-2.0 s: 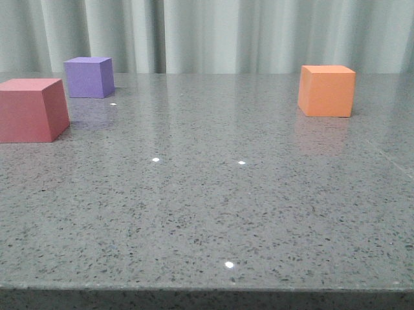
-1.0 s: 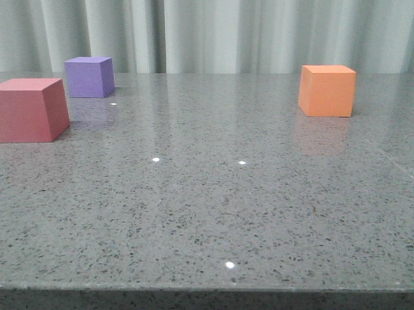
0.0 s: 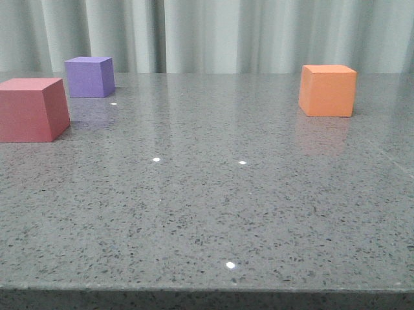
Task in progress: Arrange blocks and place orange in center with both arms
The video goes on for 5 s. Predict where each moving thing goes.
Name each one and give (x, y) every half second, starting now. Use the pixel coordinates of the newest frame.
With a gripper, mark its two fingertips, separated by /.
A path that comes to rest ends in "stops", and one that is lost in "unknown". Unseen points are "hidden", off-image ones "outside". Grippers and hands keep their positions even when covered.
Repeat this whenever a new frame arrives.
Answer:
orange block: (327, 90) (327, 90) (327, 90) (328, 90) (296, 60) (255, 65) (213, 81) (195, 88) stops
robot's right gripper: outside outside (341, 22)/(391, 30) (312, 72)/(355, 78) (294, 53)/(325, 58) (200, 43)/(232, 51) (183, 69)/(214, 75) (174, 65)/(216, 74) outside outside outside

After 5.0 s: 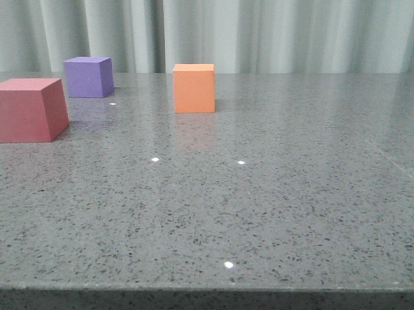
robot's left gripper: outside outside outside outside outside outside outside outside outside (171, 2)/outside (171, 37)/(216, 32)

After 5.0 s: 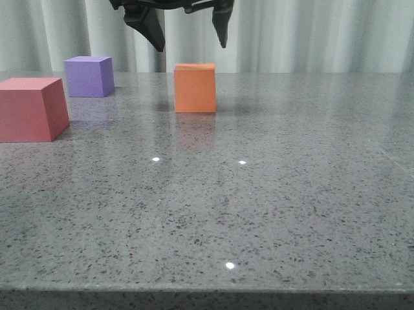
orange block: (195, 88) (185, 60) (176, 32) (153, 9) (72, 11) (57, 51) (62, 67) (66, 84) (67, 88) stops
robot's left gripper: (171, 37)/(216, 32) (176, 73)/(219, 70) (183, 76)/(212, 75) outside outside (38, 41)/(69, 39) (47, 63)/(77, 61) (47, 81)/(86, 78) outside outside outside

